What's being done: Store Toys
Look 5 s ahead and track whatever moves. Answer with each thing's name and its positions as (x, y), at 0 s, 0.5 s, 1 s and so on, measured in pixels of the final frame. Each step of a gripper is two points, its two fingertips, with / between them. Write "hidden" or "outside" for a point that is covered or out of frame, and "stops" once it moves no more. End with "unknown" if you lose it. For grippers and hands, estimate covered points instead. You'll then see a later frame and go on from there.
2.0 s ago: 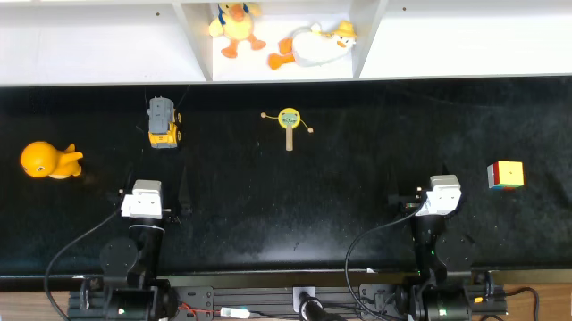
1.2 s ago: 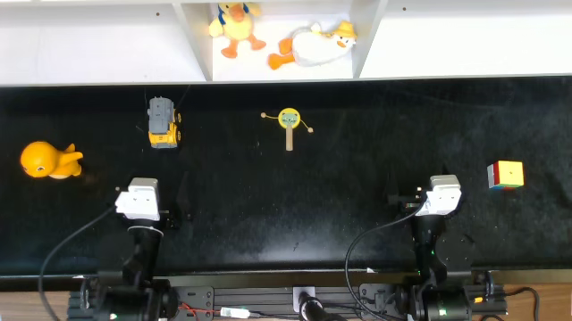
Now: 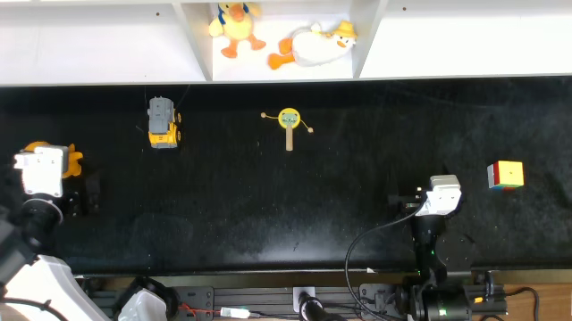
orange toy dinosaur: (51, 160) (51, 160) (51, 160) (51, 160) (51, 160) (34, 121) (18, 82) (43, 54) (52, 53) (52, 51) (51, 48)
robot's left gripper: (50, 165)/(102, 169) (9, 178)/(59, 176) (23, 158)/(69, 161) (20, 162)/(56, 161) (39, 161)/(41, 161) (49, 135)/(52, 135) (2, 79)/(5, 78) (31, 52)/(34, 52) (41, 51)/(44, 51) (41, 49)/(44, 48) (41, 43)/(44, 43)

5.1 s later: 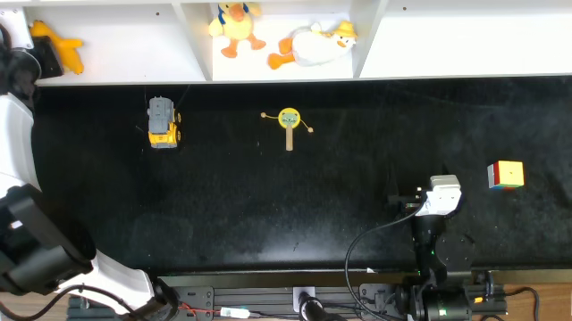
yellow and grey toy truck: (164, 123) (164, 123) (164, 123) (164, 123) (164, 123) (164, 123) (164, 123) (162, 127) (158, 136) (157, 109) (155, 82)
robot's left gripper: (42, 43)/(45, 43) (34, 45)/(54, 41) (29, 51)/(75, 42) (26, 61)/(75, 52) (87, 133)/(133, 124) (137, 141)/(180, 136) (140, 131)/(178, 126) (148, 125)/(169, 122) (146, 138)/(167, 135) (137, 130)/(159, 127) (132, 90)/(155, 87)

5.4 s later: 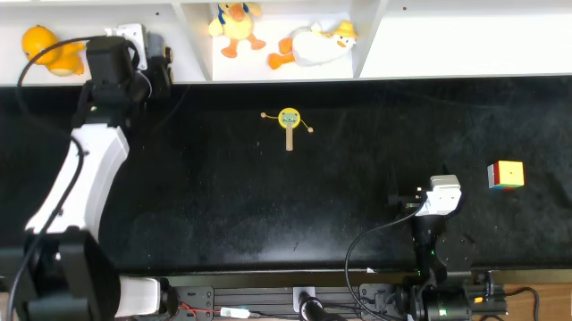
robot's left gripper: (142, 61)/(164, 59) (138, 53)/(172, 50) (132, 79)/(177, 74) (134, 145)/(182, 143) (134, 162)/(184, 166) stops
robot's right gripper: (388, 166)/(438, 162) (388, 166)/(438, 162) (388, 166)/(438, 162) (388, 166)/(438, 162) (388, 166)/(438, 162) (388, 166)/(438, 162) (388, 166)/(438, 162) (382, 160)/(430, 159) (331, 148)/(376, 156) (273, 131)/(318, 139) (263, 137)/(304, 139)

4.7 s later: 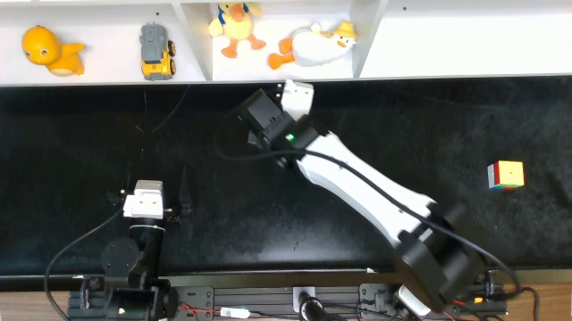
yellow rattle drum: hidden hidden hidden hidden hidden hidden hidden (407, 86) (403, 61) (397, 45) (394, 46)
robot's right gripper: (264, 127)/(307, 133) (264, 141)/(305, 143) (273, 138)/(313, 141) (276, 142)/(306, 142) (288, 141)/(292, 141) (287, 145)/(291, 144) (346, 157)/(351, 157) (401, 131)/(406, 131) (398, 78)/(403, 78) (391, 64)/(398, 63) (382, 69)/(406, 68)

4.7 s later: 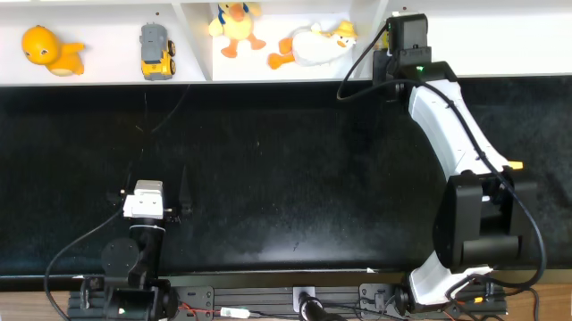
robot's right gripper: (386, 61)/(400, 60) (380, 92)/(411, 90) (388, 160)/(437, 158) (396, 160)/(448, 160) (379, 165)/(428, 161) (419, 175)/(467, 169) (469, 186)/(520, 191) (496, 192)/(545, 201) (500, 177)/(548, 181) (486, 174)/(530, 175) (492, 176)/(523, 178)

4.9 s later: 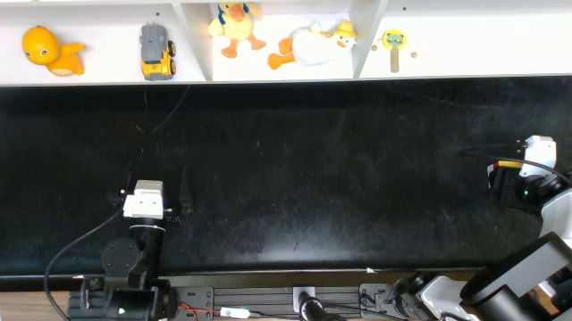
multicoloured puzzle cube: (506, 175) (507, 174) (500, 138) (511, 92) (500, 60) (491, 54) (487, 52) stops
robot's right gripper: (490, 176)/(524, 177) (497, 176)/(519, 177) (482, 145)/(505, 145) (503, 92)/(529, 94) (485, 58)/(509, 58) (476, 57)/(499, 57) (478, 52)/(502, 51) (470, 51)/(504, 50) (463, 53)/(510, 51) (439, 106)/(490, 108) (388, 150)/(438, 144)

